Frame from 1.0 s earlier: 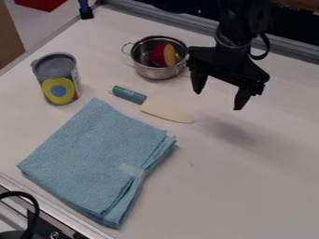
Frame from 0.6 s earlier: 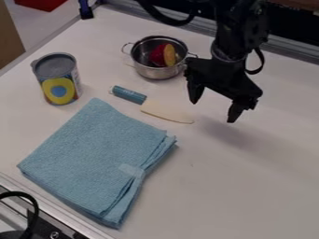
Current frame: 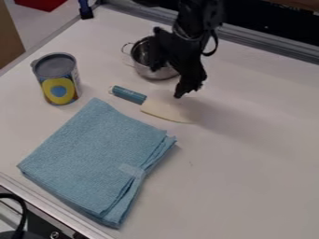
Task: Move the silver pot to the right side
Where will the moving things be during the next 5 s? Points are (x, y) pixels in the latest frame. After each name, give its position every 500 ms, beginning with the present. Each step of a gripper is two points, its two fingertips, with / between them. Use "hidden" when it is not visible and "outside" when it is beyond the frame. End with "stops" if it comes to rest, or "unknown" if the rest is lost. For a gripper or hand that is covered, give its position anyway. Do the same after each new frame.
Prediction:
silver pot: (159, 57) (159, 57) (159, 57) (159, 57) (159, 57) (159, 58) (156, 56) (149, 49) (159, 65) (187, 96) (215, 126)
red toy sweet potato half: (162, 55) (162, 55) (161, 56) (159, 57) (159, 56) (160, 55) (157, 54) (150, 47) (160, 63) (188, 94) (216, 125)
black robot gripper: (154, 70)/(177, 97) (145, 58)/(163, 81) (157, 61)/(169, 87) (164, 63)/(173, 90) (166, 66)/(174, 92) (167, 70)/(173, 87) (167, 73)/(171, 80) (164, 68)/(168, 74) (180, 87)/(185, 92) (214, 120)/(220, 125) (244, 149)/(251, 156)

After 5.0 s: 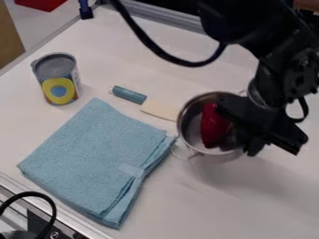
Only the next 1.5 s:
silver pot: (215, 126) (222, 146) (227, 153) (227, 153)
red toy sweet potato half: (216, 125) (221, 145) (221, 156) (220, 151)
black robot gripper: (244, 149)/(251, 156) (249, 166)/(260, 173) (245, 168)/(267, 180) (230, 144)/(274, 165)

